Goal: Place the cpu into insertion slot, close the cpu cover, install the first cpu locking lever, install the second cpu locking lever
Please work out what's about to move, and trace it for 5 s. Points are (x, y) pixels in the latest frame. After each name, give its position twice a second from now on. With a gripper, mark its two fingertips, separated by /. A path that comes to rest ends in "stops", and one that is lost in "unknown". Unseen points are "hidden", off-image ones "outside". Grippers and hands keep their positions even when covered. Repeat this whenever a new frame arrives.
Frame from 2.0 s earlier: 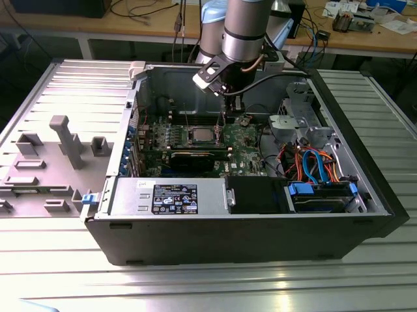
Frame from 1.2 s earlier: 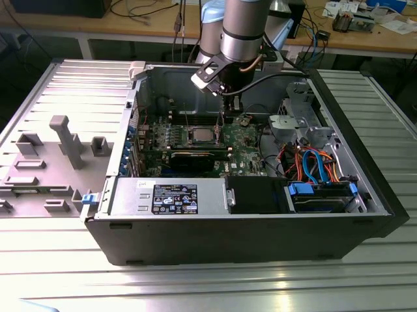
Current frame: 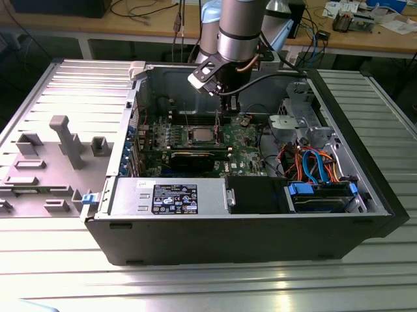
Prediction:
metal CPU socket cover: (216, 124) (208, 130) (203, 134) stops
gripper: (224, 122)/(224, 122) (224, 122)/(224, 122) (224, 122)/(224, 122) (223, 122)/(223, 122) (222, 122)/(222, 122) (221, 122)/(221, 122) (218, 123)/(218, 122) stops

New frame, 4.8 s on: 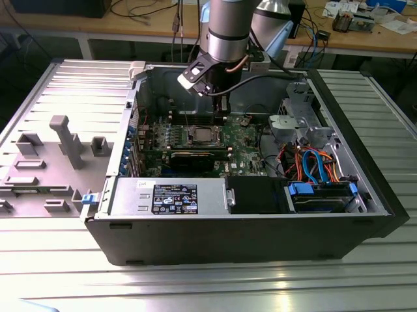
gripper: (217, 123)/(217, 123) (215, 123)/(215, 123) (208, 126)/(208, 126) (207, 127)/(207, 127) (207, 127)/(207, 127) (207, 127)/(207, 127) (205, 127)/(204, 127) (204, 127)/(204, 127) (204, 127)/(204, 127) (203, 127)/(203, 127) (200, 128)/(200, 128)

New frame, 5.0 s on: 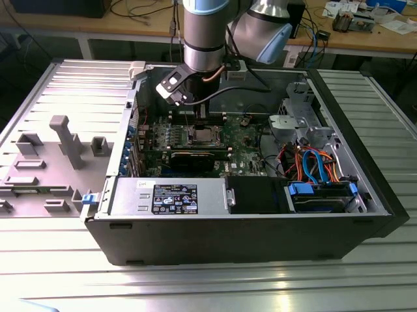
gripper: (200, 128)/(200, 128) (197, 130)/(197, 130) (196, 131)/(196, 131) (195, 131)/(195, 131) (193, 131)/(193, 131) stops

